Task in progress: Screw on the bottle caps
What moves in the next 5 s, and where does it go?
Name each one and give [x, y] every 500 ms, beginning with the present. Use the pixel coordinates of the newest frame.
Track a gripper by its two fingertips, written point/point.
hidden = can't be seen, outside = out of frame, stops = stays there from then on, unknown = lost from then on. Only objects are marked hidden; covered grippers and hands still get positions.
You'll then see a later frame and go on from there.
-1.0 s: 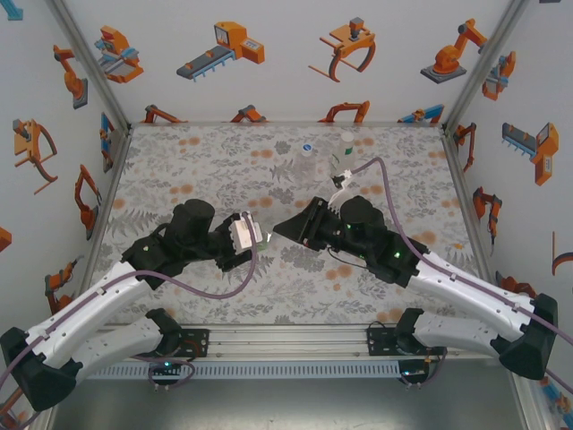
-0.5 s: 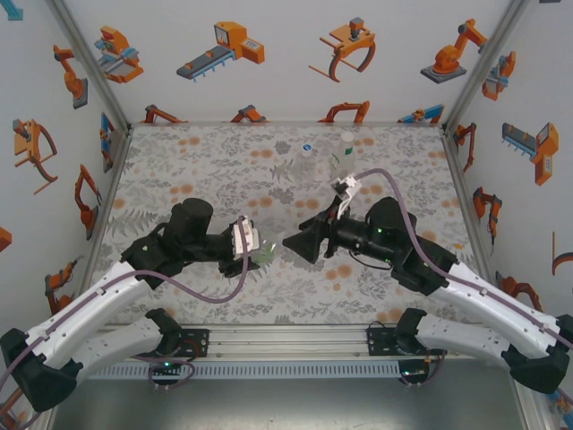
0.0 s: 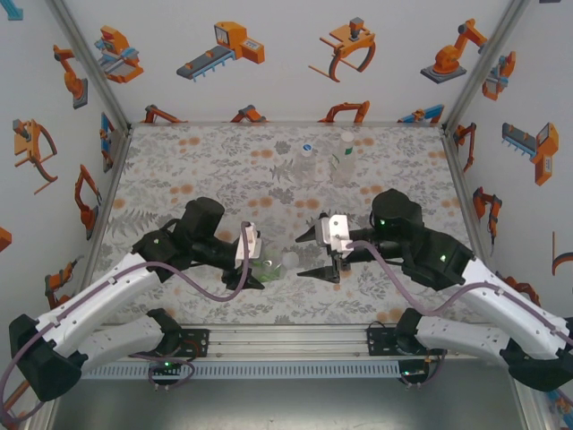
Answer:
green label bottle: [269, 267] [269, 268] [269, 268] [269, 268] [269, 266] [262, 257] [265, 245] [295, 219] [321, 192] [325, 180] [327, 178]
white bottle cap: [290, 260] [290, 261] [290, 262] [290, 262] [289, 259] [283, 247] hidden hidden hidden hidden hidden
robot's left gripper: [273, 262]/[270, 282] [274, 265]/[270, 284] [274, 265]/[269, 285] [274, 265]/[269, 285] [272, 263]/[269, 283] [264, 247]/[265, 267] [262, 232]/[266, 265] [260, 229]/[265, 263] [258, 225]/[265, 263] stops
robot's right gripper: [294, 269]/[292, 241] [290, 272]/[286, 250] [287, 271]/[284, 252] [286, 270]/[283, 252] [283, 264]/[282, 249] [280, 234]/[286, 226] [279, 218]/[288, 213] [297, 192]/[308, 188] [317, 164]/[328, 162] [318, 152]/[328, 150] [318, 152]/[330, 149]

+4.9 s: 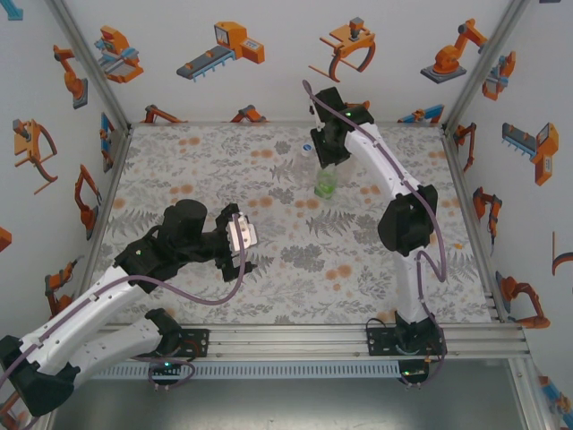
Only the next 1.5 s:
robot's left gripper: [256, 223]/[264, 261] [251, 220]/[261, 258] [237, 204]/[257, 237] [195, 204]/[225, 219]
robot's right gripper: [320, 153]/[330, 150] [315, 147]/[336, 142] [341, 161]/[374, 154] [384, 199]/[416, 200]

